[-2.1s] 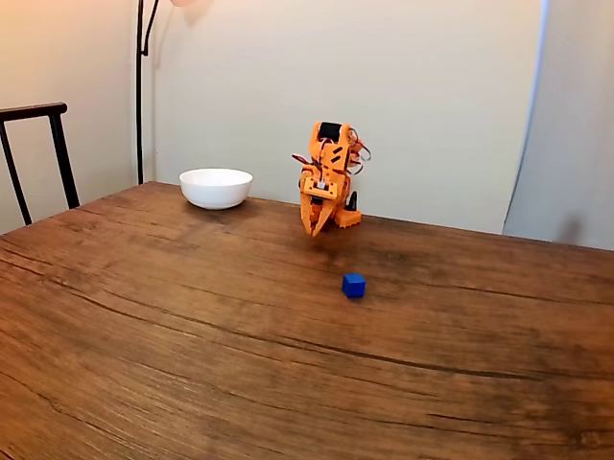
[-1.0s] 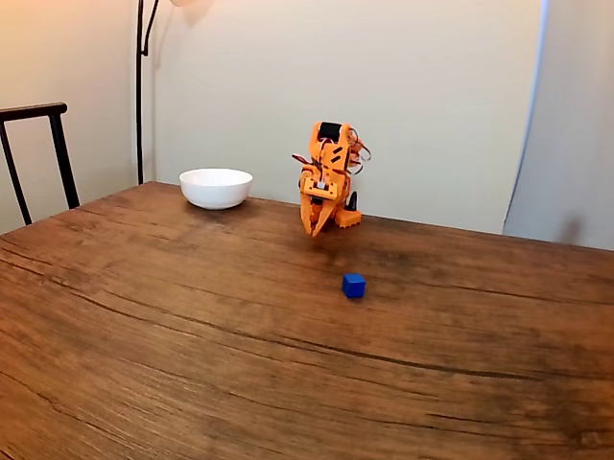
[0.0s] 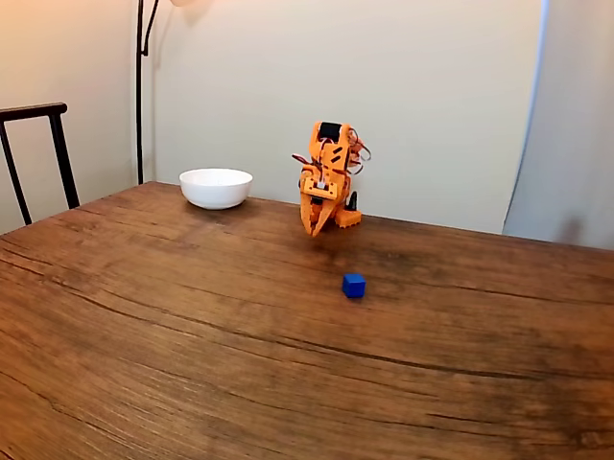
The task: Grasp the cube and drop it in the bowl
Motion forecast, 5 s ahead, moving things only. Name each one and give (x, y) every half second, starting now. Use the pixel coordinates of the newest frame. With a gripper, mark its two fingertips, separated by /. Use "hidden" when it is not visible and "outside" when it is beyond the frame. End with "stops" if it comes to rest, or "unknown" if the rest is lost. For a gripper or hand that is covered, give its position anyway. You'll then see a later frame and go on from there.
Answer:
gripper: (310, 228)/(310, 228) (328, 228)/(328, 228) (344, 225)/(344, 225) (341, 213)/(341, 213) (345, 164)/(345, 164) (346, 175)/(346, 175) (359, 204)/(358, 204) (369, 220)/(341, 222) (381, 222)/(336, 224) (383, 266)/(338, 268) (389, 278)/(346, 279)

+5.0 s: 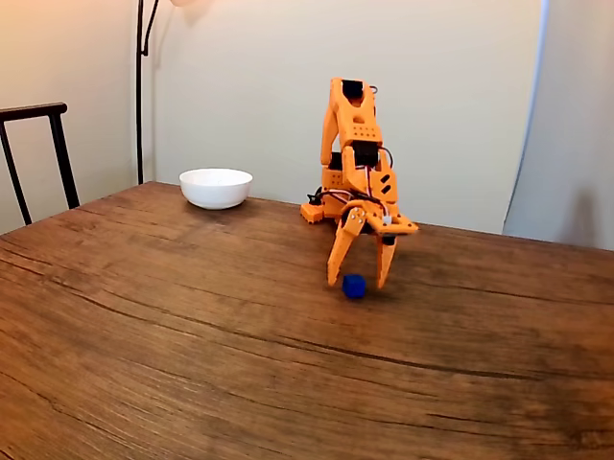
blue cube: (354, 286) (354, 286) (359, 286) (366, 286) (363, 259) (355, 216) (294, 180) (221, 147) (195, 132) (209, 139) (221, 161)
gripper: (389, 278)/(346, 279) (387, 286)/(344, 287) (386, 287)/(363, 287) (385, 287)/(371, 287) (392, 281)/(377, 281) (366, 205)/(350, 206) (322, 153)/(305, 154) (203, 128)/(197, 130) (171, 125)/(174, 127) (186, 126)/(193, 128) (199, 151)/(206, 153)

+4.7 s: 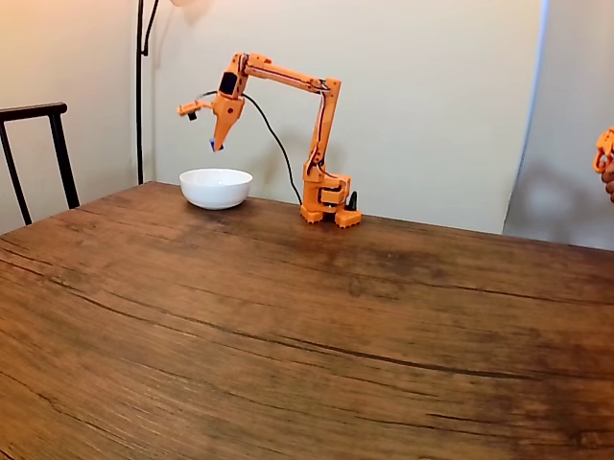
blue cube: (217, 145) (223, 171) hidden hidden hidden hidden hidden hidden hidden hidden hidden
gripper: (197, 140)/(204, 142) (198, 156)/(209, 159) (194, 147)/(208, 151) (211, 114)/(213, 116) (260, 109)/(260, 109) (329, 85)/(329, 85) (331, 118)/(331, 118) (327, 152)/(327, 152) (319, 201)/(319, 201) (317, 227)/(317, 227) (317, 227)/(317, 227)

